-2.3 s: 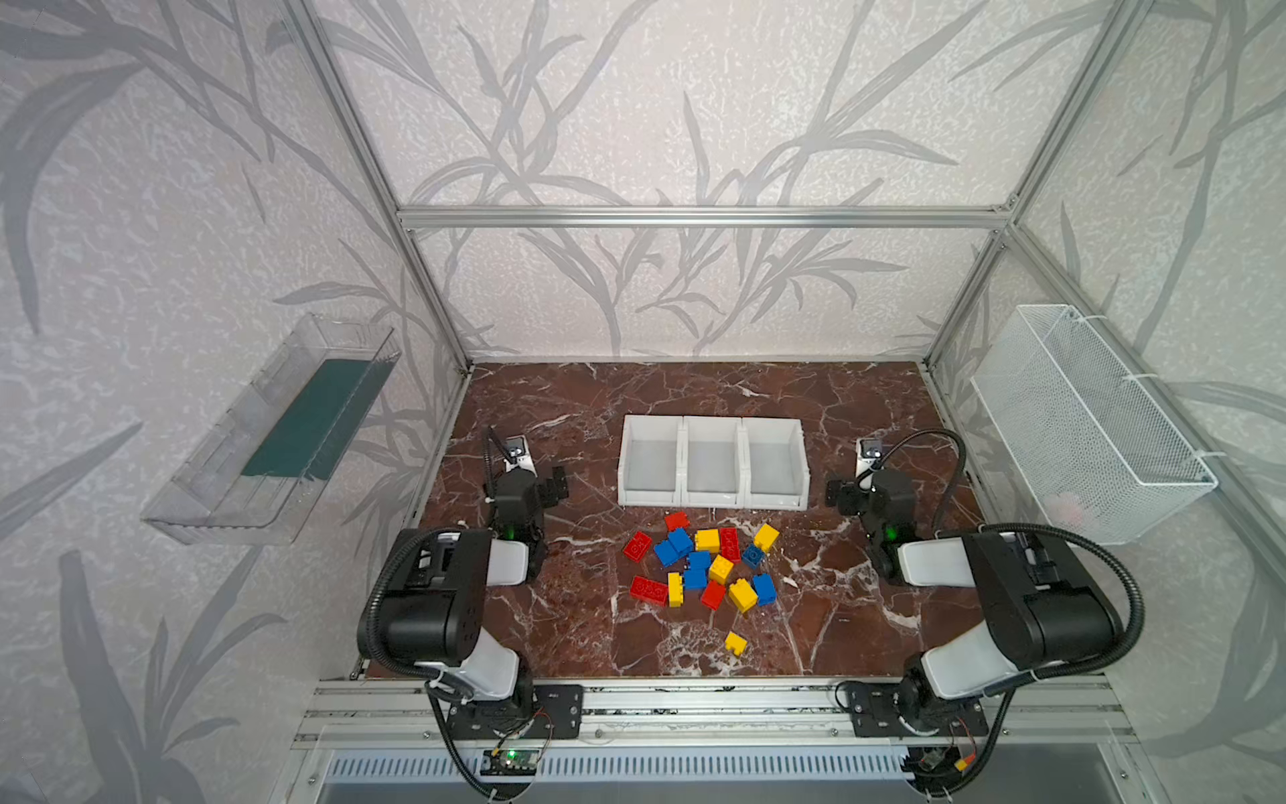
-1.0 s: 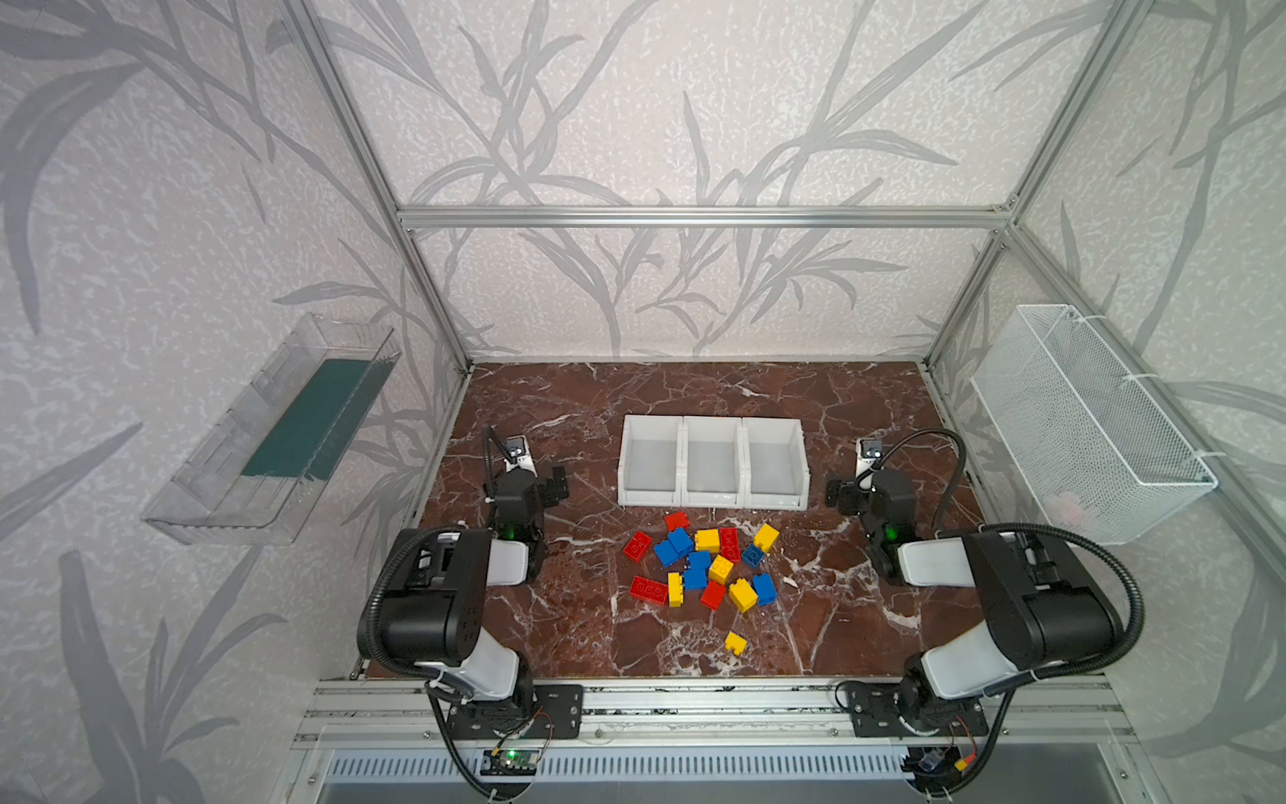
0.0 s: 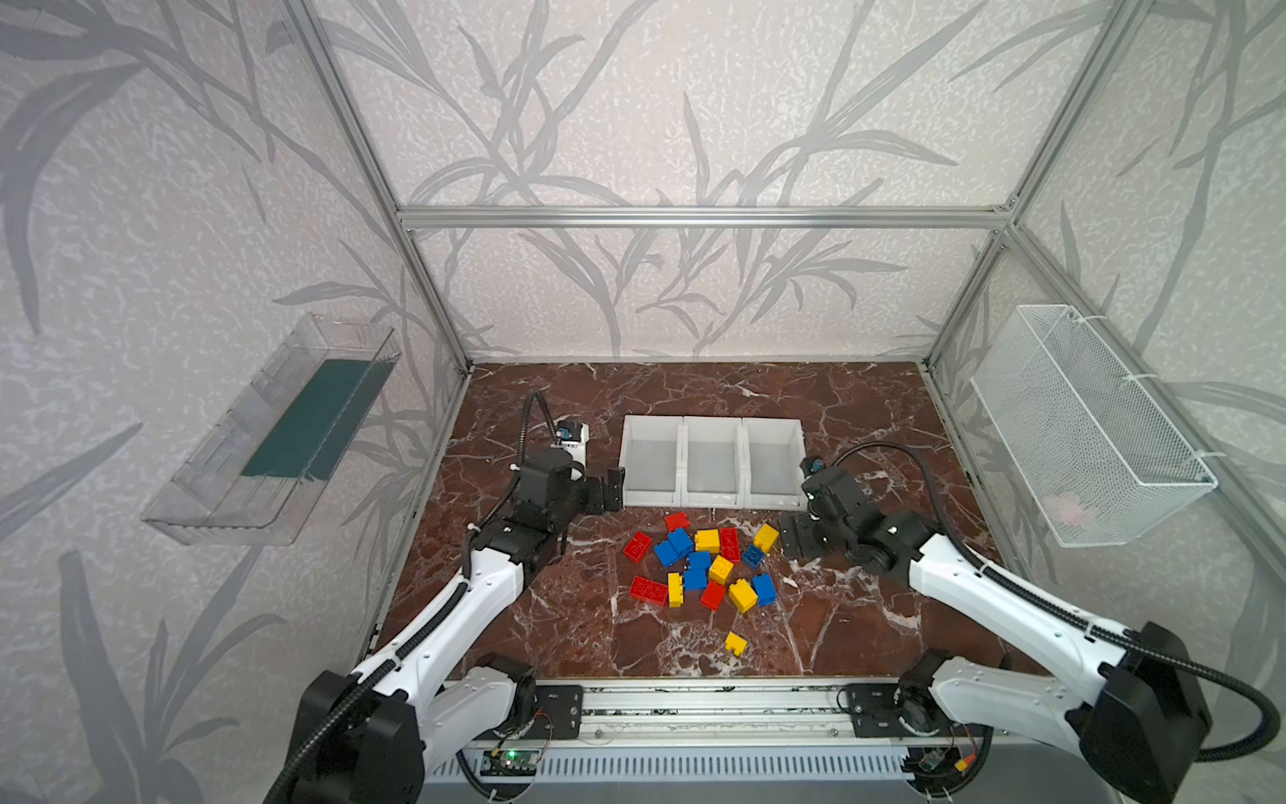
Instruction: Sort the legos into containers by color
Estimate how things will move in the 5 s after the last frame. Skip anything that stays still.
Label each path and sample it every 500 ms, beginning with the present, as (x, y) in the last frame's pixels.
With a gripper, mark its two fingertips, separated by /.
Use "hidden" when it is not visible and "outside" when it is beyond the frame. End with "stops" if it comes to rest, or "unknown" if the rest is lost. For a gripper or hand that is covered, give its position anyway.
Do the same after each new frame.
yellow lego brick: (766, 537) hidden (766, 537) (767, 538) hidden hidden hidden hidden hidden hidden (772, 480)
left gripper: (623, 472)/(619, 509) (631, 478)/(627, 515) (634, 480)/(630, 516) (636, 480)/(631, 517) (637, 480)/(631, 517) (636, 481)/(631, 517) (635, 482)/(631, 517) (636, 483)/(632, 518) (640, 487)/(635, 523) (647, 495)/(640, 532) (668, 521)/(655, 558)
right gripper: (780, 521)/(788, 559) (758, 517)/(766, 553) (752, 517)/(763, 551) (753, 521)/(765, 552) (756, 526)/(768, 554) (758, 521)/(768, 549) (761, 498)/(768, 525) (758, 447)/(760, 478) (761, 450)/(762, 486) (769, 465)/(770, 505) (784, 504)/(788, 543)

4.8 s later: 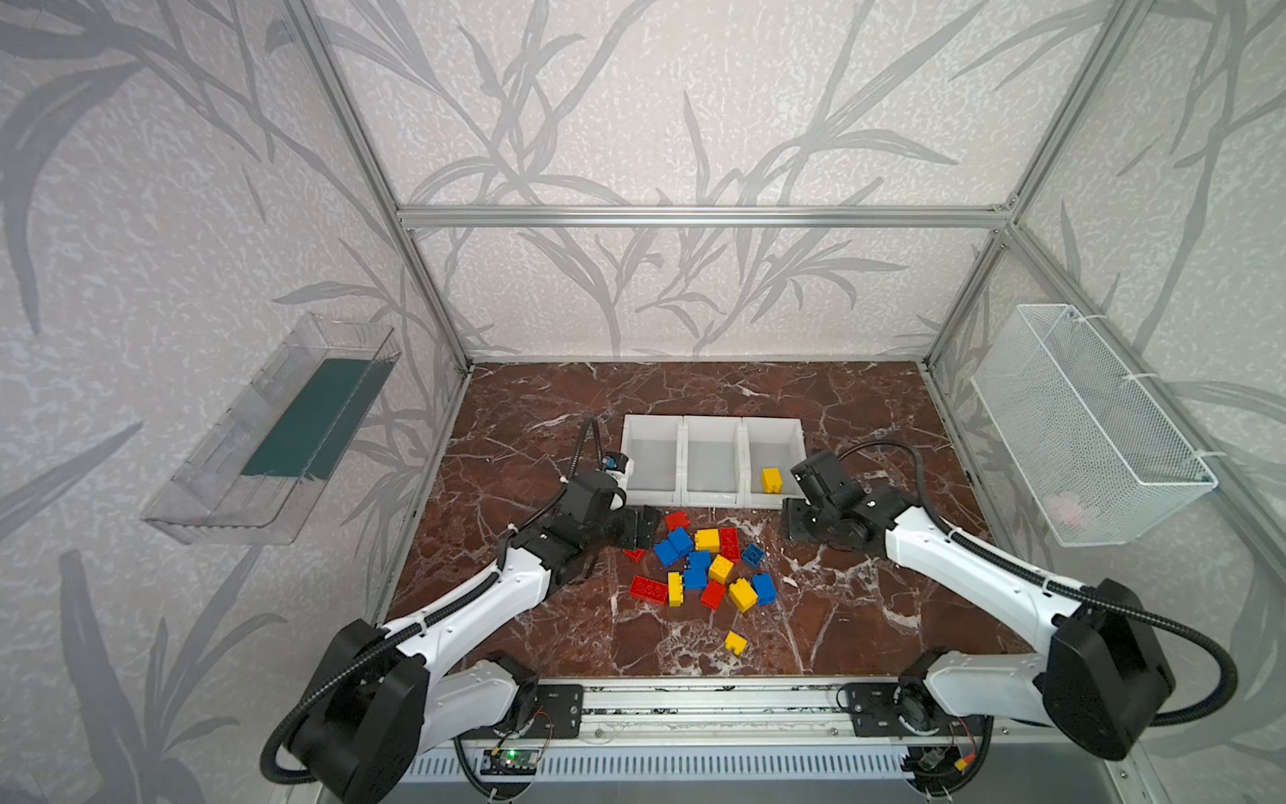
blue lego brick: (681, 543) (681, 543) hidden hidden hidden (675, 472) hidden hidden (649, 480) stops
left gripper: (659, 511)/(649, 549) (681, 537)/(665, 573) (695, 534)/(677, 565) (693, 538)/(676, 563) (690, 521)/(677, 543) (673, 470)/(662, 496) (657, 460)/(648, 490) (646, 465)/(639, 497) (635, 469)/(631, 505) (630, 477)/(626, 515) (629, 478)/(625, 517)
right gripper: (784, 503)/(788, 541) (786, 507)/(788, 547) (784, 507)/(786, 547) (784, 507)/(786, 547) (788, 507)/(791, 548) (797, 509)/(801, 552) (791, 511)/(796, 553) (771, 514)/(778, 554) (750, 516)/(759, 555) (723, 524)/(734, 559) (715, 529)/(726, 561)

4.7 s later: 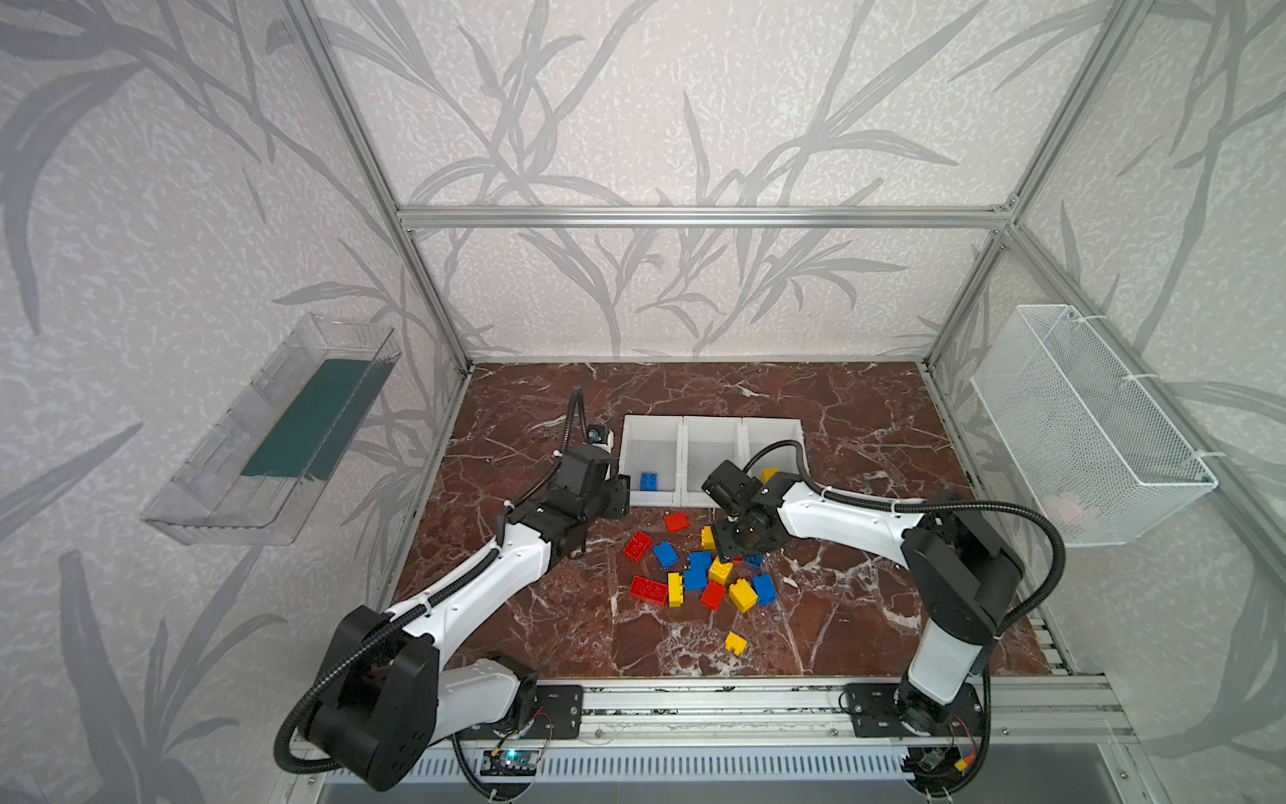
left gripper: (629, 478)/(625, 517) (629, 478)/(625, 517) (628, 480)/(624, 518) (627, 483)/(623, 521) (629, 487)/(624, 525) (632, 493)/(626, 531) (643, 511)/(639, 547) (646, 522)/(641, 560) (651, 533)/(642, 566) (656, 535)/(647, 562) (696, 484)/(687, 512)
right gripper: (713, 527)/(725, 561) (716, 531)/(727, 561) (720, 527)/(730, 555) (705, 481)/(715, 510) (692, 452)/(702, 485) (692, 457)/(702, 493) (715, 490)/(725, 526) (730, 507)/(738, 545) (735, 509)/(743, 547) (749, 514)/(757, 554) (769, 523)/(777, 566)

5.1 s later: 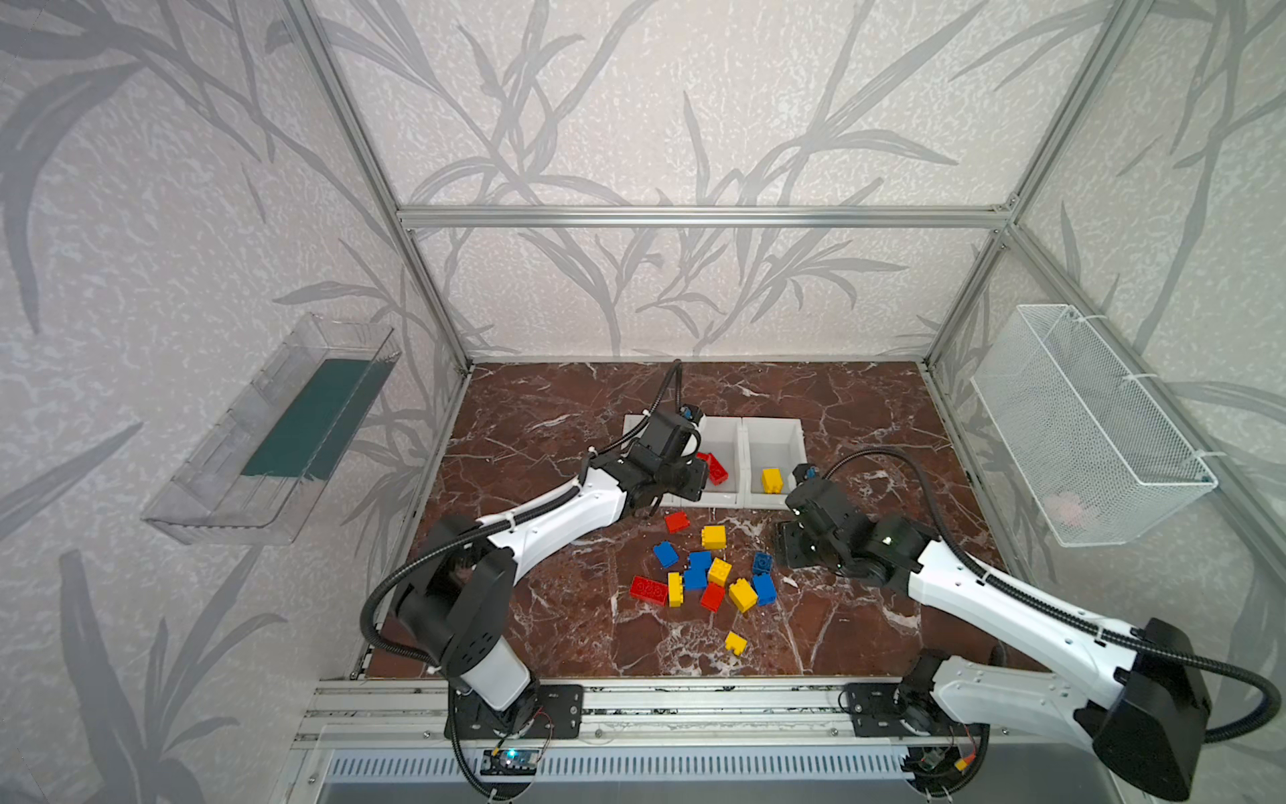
yellow lego brick: (713, 539) (713, 539) (713, 539) (713, 539) (713, 539) hidden hidden hidden hidden hidden (780, 462)
left gripper: (707, 470)/(697, 498) (724, 460)/(714, 490) (700, 478)/(690, 512) (666, 502)/(656, 541) (631, 525)/(627, 569) (627, 531)/(623, 577) (629, 533)/(625, 579) (629, 534)/(625, 581) (631, 536)/(627, 581) (635, 537)/(631, 582) (642, 542)/(635, 587)
right gripper: (774, 525)/(782, 569) (782, 528)/(788, 571) (770, 527)/(777, 569) (752, 525)/(762, 566) (707, 513)/(719, 549) (695, 519)/(705, 551) (695, 525)/(705, 551) (710, 516)/(720, 544) (741, 470)/(747, 500) (761, 435)/(765, 468) (765, 451)/(769, 488)

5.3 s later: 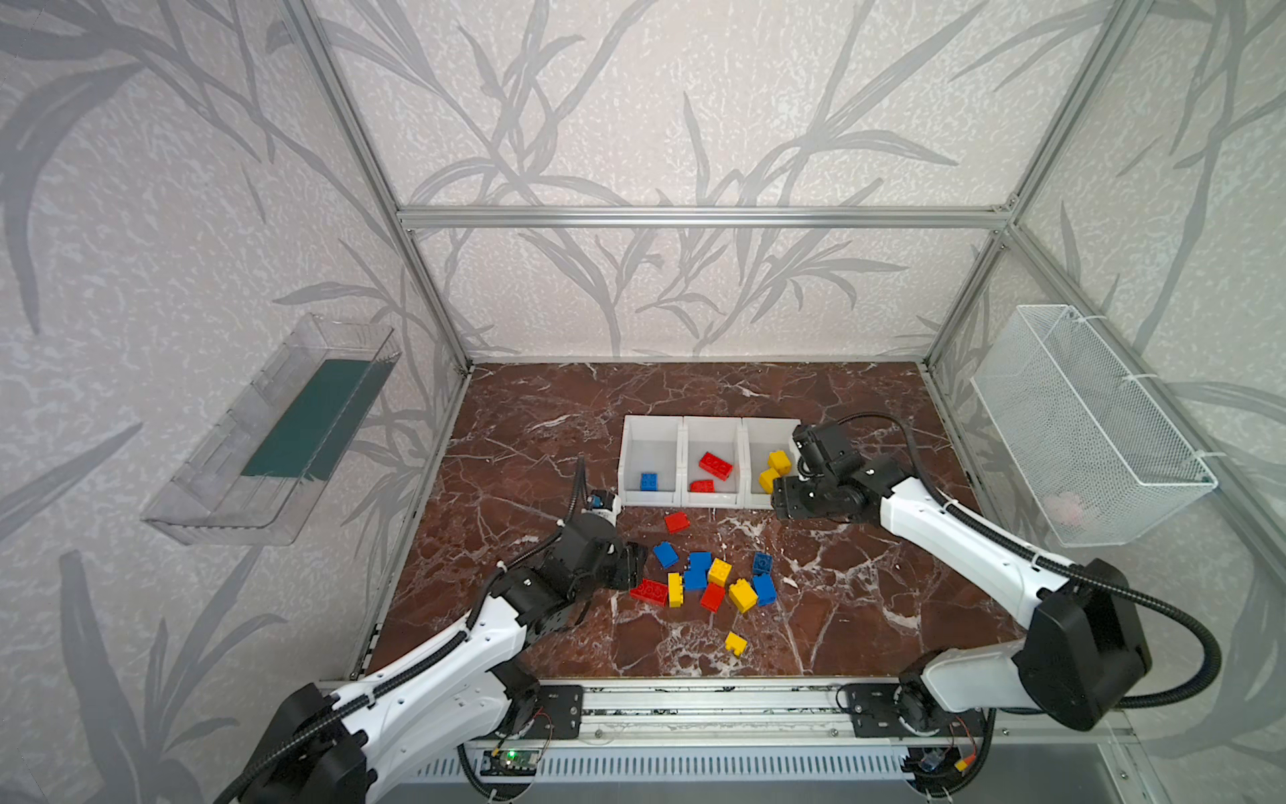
narrow yellow lego brick: (675, 589) (675, 589) hidden hidden hidden hidden (764, 460) stops
left gripper: (647, 547)/(639, 589) (672, 561)/(659, 599) (690, 570)/(677, 602) (702, 563)/(690, 593) (716, 547)/(704, 576) (755, 494)/(743, 522) (782, 448)/(770, 477) (749, 451)/(738, 482) (683, 485)/(674, 522) (627, 522)/(622, 567) (616, 532)/(612, 578)
right gripper: (774, 480)/(778, 519) (783, 500)/(787, 542) (785, 504)/(789, 546) (793, 506)/(796, 549) (802, 505)/(805, 549) (821, 511)/(825, 556) (839, 523)/(843, 570) (837, 530)/(841, 577) (807, 539)/(815, 583) (754, 556)/(772, 594) (720, 564)/(742, 593)

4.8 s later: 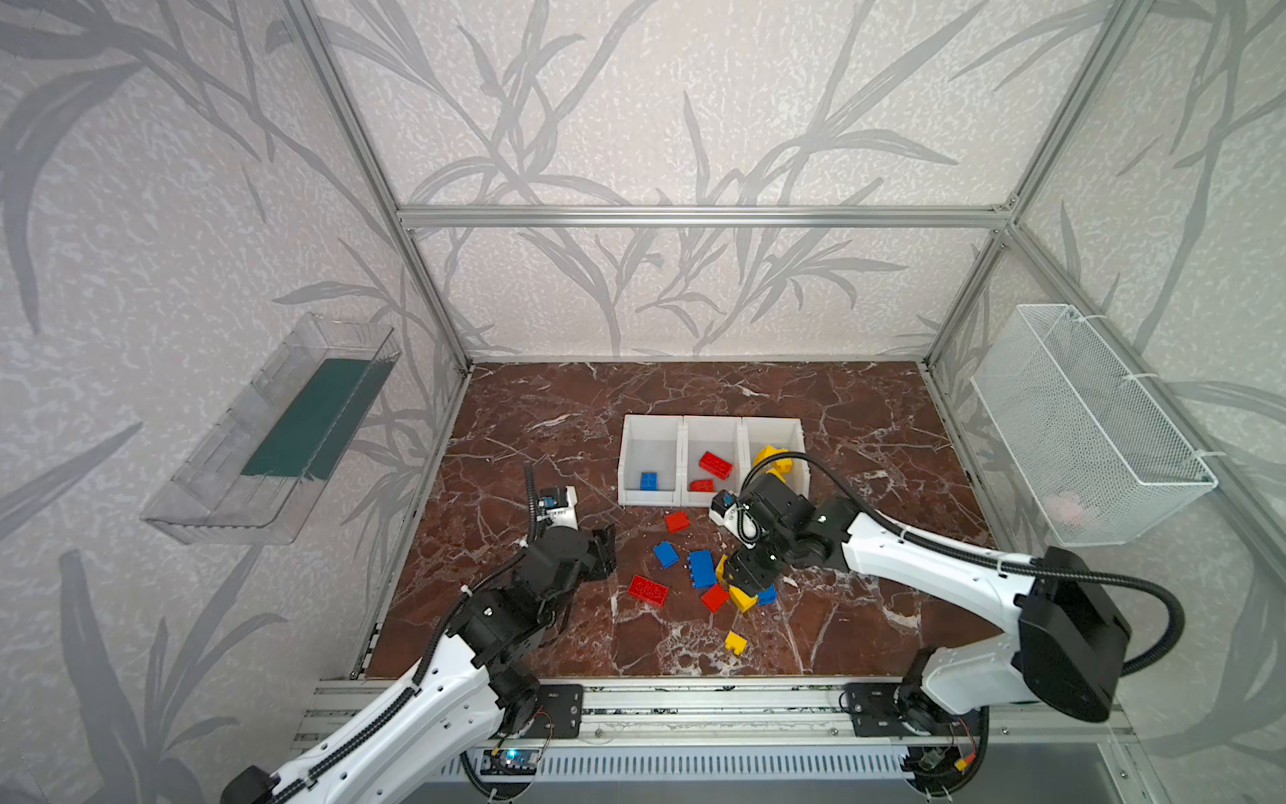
yellow lego brick: (727, 569) hidden hidden hidden hidden (790, 486) stops
left gripper: (613, 531)/(609, 577) (619, 533)/(615, 579) (619, 533)/(615, 579) (619, 535)/(615, 583) (622, 538)/(617, 585) (624, 540)/(619, 587) (639, 557)/(632, 598) (667, 574)/(654, 611) (679, 582)/(666, 615) (688, 572)/(676, 602) (734, 496)/(720, 524)
right gripper: (725, 563)/(748, 595) (716, 564)/(738, 590) (721, 563)/(739, 583) (760, 466)/(777, 493) (771, 447)/(784, 479) (770, 445)/(780, 480) (782, 467)/(793, 503) (800, 492)/(809, 531) (806, 501)/(814, 541) stops

